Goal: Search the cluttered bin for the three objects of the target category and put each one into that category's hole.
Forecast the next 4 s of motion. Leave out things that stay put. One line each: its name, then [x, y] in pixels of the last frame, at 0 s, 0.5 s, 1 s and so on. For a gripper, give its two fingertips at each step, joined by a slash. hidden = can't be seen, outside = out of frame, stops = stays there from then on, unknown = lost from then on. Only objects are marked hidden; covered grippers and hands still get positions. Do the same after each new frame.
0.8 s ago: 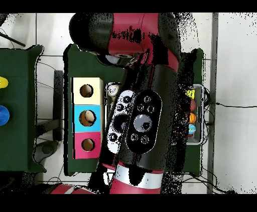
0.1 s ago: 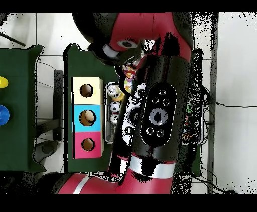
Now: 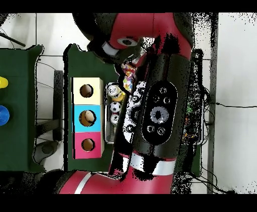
colorful snack packet: [129, 77] [120, 68] [109, 66] [105, 62] [102, 58] [101, 54] [101, 50] [104, 53] [107, 57]
gripper: [134, 64]/[134, 64] [122, 54]/[122, 54] [111, 54]/[111, 54] [107, 52]/[107, 52] [103, 44]/[103, 44] [102, 39]/[102, 39] [100, 34]/[100, 34] [103, 36]/[103, 36] [107, 40]/[107, 40]

